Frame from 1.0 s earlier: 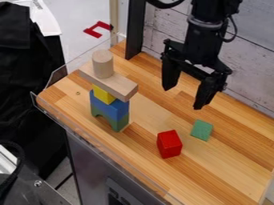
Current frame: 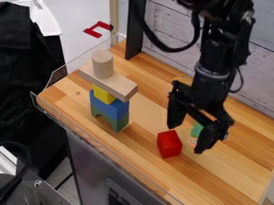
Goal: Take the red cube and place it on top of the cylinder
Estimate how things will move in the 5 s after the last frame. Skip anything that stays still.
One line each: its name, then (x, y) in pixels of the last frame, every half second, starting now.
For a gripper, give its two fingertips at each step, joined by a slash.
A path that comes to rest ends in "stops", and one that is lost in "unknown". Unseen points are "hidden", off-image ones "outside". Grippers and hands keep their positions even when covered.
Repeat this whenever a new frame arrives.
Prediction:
red cube: (169, 144) (169, 144) (169, 145) (179, 130) (188, 115) (187, 94) (146, 50) (121, 34) (98, 26) (99, 38) (101, 46)
black robot gripper: (173, 126)/(200, 151) (165, 128)/(192, 151) (161, 132)/(186, 154) (169, 121)/(193, 141) (177, 110)/(201, 127) (176, 92)/(199, 107) (134, 51)/(158, 61) (109, 36)/(134, 44) (87, 30)/(111, 37) (88, 41)/(111, 49) (89, 50)/(112, 56)

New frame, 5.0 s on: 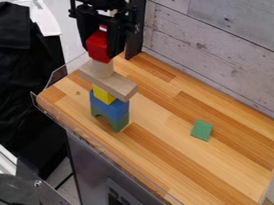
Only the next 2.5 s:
black robot gripper: (89, 50)/(112, 56) (84, 46)/(118, 54) (101, 22)/(136, 31) (139, 22)/(176, 35) (168, 67)/(205, 84) (188, 95)/(225, 113)

